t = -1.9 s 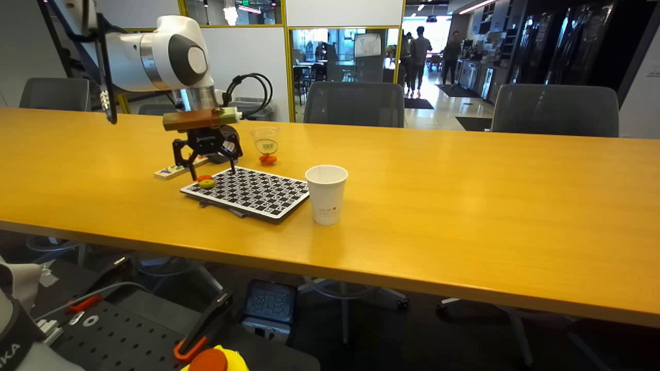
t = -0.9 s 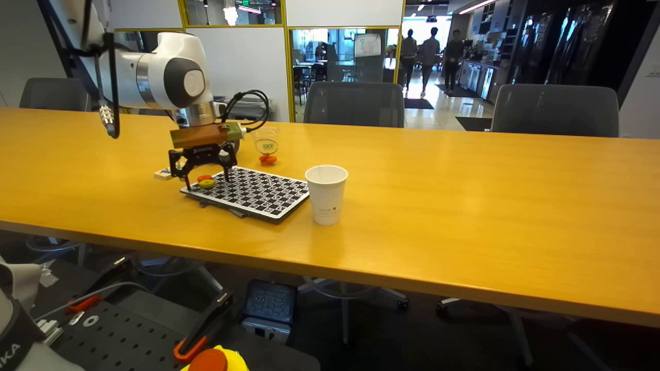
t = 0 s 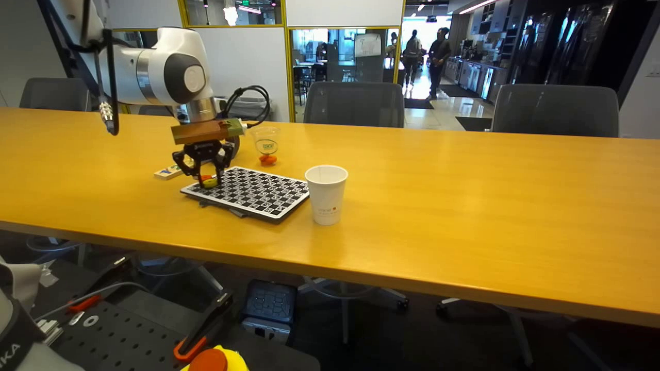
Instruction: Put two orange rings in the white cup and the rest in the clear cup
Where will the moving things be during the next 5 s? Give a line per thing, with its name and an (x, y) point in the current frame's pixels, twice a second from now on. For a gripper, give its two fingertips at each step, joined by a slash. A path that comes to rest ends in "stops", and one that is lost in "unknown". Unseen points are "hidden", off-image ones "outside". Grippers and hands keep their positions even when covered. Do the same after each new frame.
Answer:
green ring: (210, 182) (242, 166) (273, 150) (304, 154) (315, 158) hidden hidden hidden hidden hidden hidden
gripper: (218, 182)/(203, 186) (242, 168)/(227, 171) (282, 150)/(266, 152) (313, 156)/(297, 157) (324, 161)/(307, 160) (328, 166)/(311, 164) (333, 166)/(301, 162) (309, 153)/(273, 153) (260, 153)/(224, 156) (229, 165)/(193, 169) (222, 171)/(187, 174)

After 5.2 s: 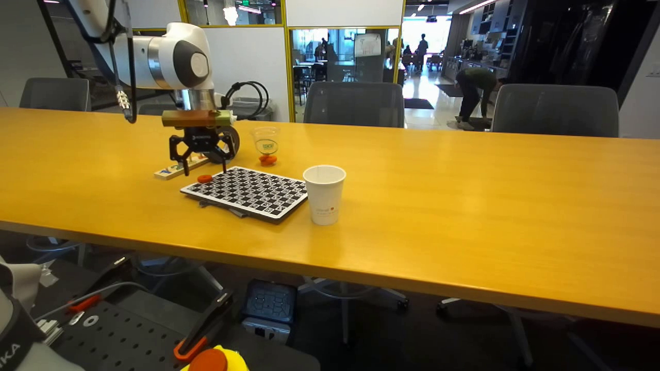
orange ring: (204, 178) (204, 178) (207, 178) (213, 176) (221, 155) (235, 124) (250, 123) (263, 132) (269, 148) (269, 154) (269, 154)
gripper: (224, 172)/(189, 175) (226, 176)/(193, 178) (224, 178)/(201, 179) (221, 176)/(207, 177) (230, 155)/(215, 156) (244, 124)/(230, 125) (259, 121)/(246, 122) (270, 127)/(258, 128) (279, 127)/(256, 128) (282, 118)/(252, 119) (267, 111)/(231, 111)

